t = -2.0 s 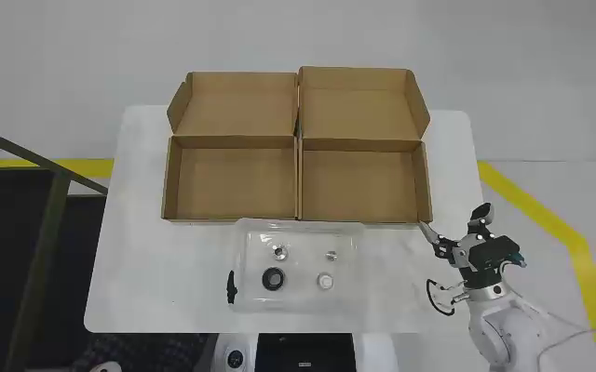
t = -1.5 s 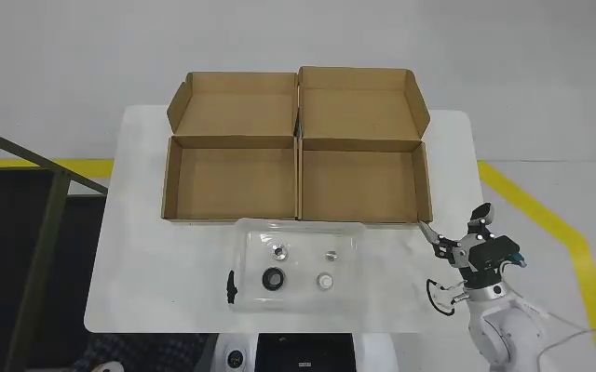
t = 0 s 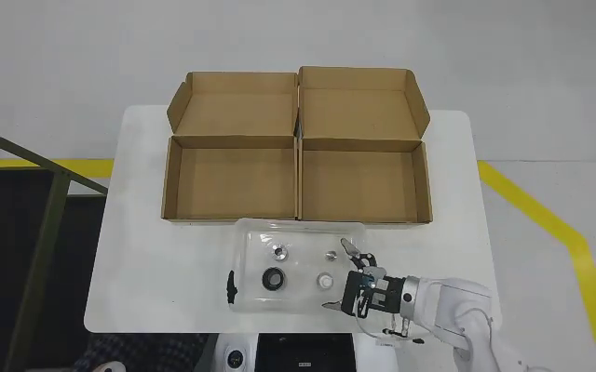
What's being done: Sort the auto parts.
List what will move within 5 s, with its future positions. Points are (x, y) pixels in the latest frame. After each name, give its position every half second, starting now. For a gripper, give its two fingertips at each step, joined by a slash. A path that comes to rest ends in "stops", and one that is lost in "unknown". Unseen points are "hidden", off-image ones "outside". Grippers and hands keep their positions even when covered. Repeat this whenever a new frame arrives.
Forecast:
white spray bottle: (325, 281) (325, 281) (325, 281) (322, 275) (319, 270) (317, 264) (328, 232) (350, 204) (366, 190) (358, 180) (340, 175)
robot's right gripper: (323, 307)/(340, 241) (319, 308)/(334, 245) (319, 298)/(331, 250) (317, 292)/(324, 261) (316, 286)/(320, 269) (311, 269)/(317, 251) (322, 238)/(328, 220) (345, 205)/(352, 189) (361, 193)/(369, 178) (349, 179)/(362, 168) (331, 173)/(344, 163)

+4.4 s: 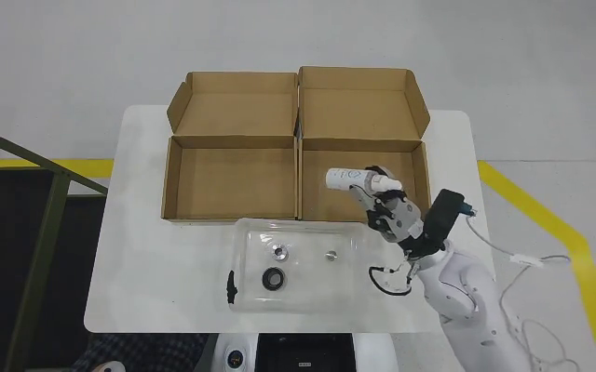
white spray bottle: (362, 181) (345, 176) (330, 172) (325, 171) stops
robot's right gripper: (354, 183)/(365, 170) (335, 173)/(349, 164) (322, 173)/(334, 163) (316, 171)/(328, 162) (304, 182)/(337, 155) (305, 208)/(348, 162) (302, 268)/(331, 208) (311, 291)/(333, 230) (313, 291)/(334, 233) (316, 280)/(331, 238) (321, 271)/(331, 243)

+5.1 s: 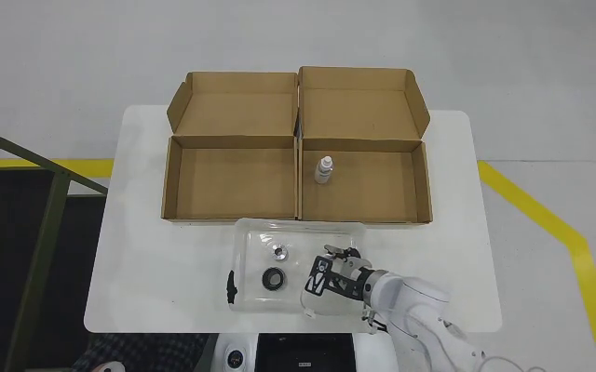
small yellowish part with metal tip: (331, 256) (330, 257) (316, 259) (302, 248) (308, 227) (334, 204) (346, 199) (346, 197) (352, 192) (355, 186) (350, 184)
robot's right gripper: (321, 270)/(330, 245) (322, 260)/(325, 253) (310, 263)/(312, 255) (292, 251)/(296, 242) (301, 228)/(306, 219) (335, 202)/(341, 194) (350, 197)/(355, 189) (344, 197)/(350, 190) (340, 193)/(346, 187) (344, 183)/(350, 178) (340, 183)/(346, 178)

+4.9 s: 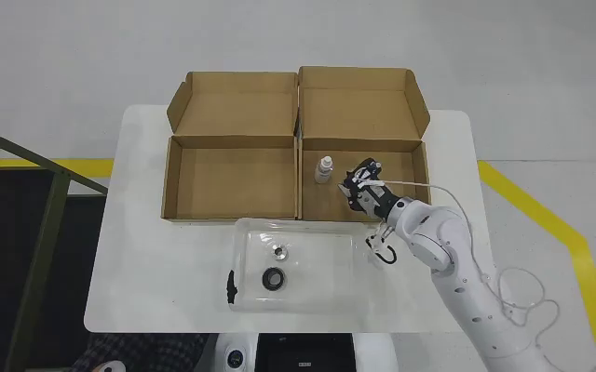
small yellowish part with metal tip: (350, 184) hidden hidden hidden (352, 201) stops
robot's right gripper: (340, 183)/(345, 178) (339, 182)/(344, 177) (331, 187)/(348, 170) (323, 203)/(362, 161) (304, 239)/(340, 184) (284, 273)/(310, 210) (279, 278)/(295, 229) (288, 264)/(298, 234) (284, 262)/(293, 234) (275, 263)/(283, 235) (273, 257)/(277, 241)

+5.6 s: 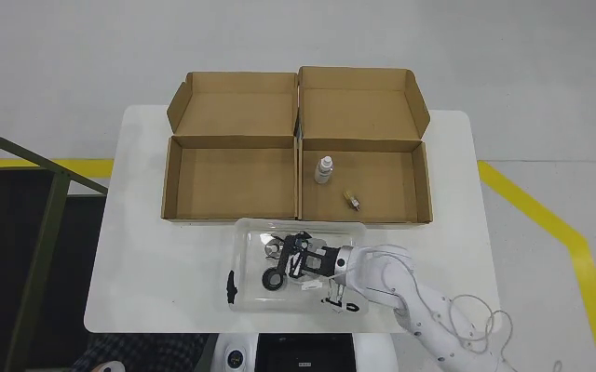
silver metal bushing: (274, 248) (285, 228) (300, 208) (311, 192) (308, 185) (297, 186) (287, 190) (278, 193) hidden hidden hidden
robot's right gripper: (267, 255)/(273, 237) (274, 236)/(282, 218) (293, 210)/(302, 195) (306, 192)/(314, 179) (304, 187)/(313, 173) (285, 186)/(297, 172) (272, 196)/(282, 182) (270, 198)/(279, 184) (270, 197)/(279, 183) (270, 199)/(278, 185) (267, 205)/(276, 187)

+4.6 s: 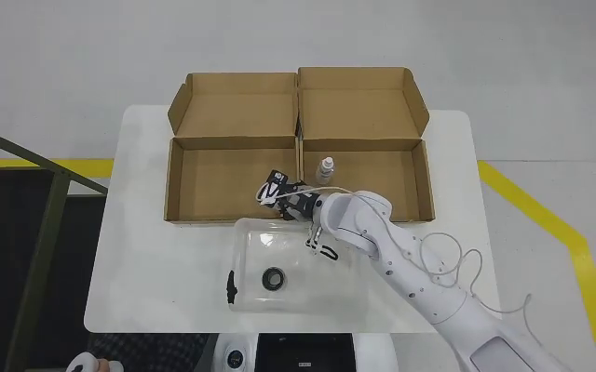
black ring bearing: (273, 279) (273, 281) (273, 282) (273, 282) (273, 282) (273, 282) (273, 282) (272, 280) (271, 274) (272, 261) (279, 239)
robot's right gripper: (270, 200)/(277, 186) (267, 205)/(276, 188) (262, 202)/(272, 182) (256, 250)/(265, 220) (270, 283)/(277, 251) (278, 290)/(284, 257) (277, 312)/(285, 254) (269, 302)/(275, 253) (265, 290)/(268, 262) (264, 275)/(269, 246) (270, 253)/(279, 223)

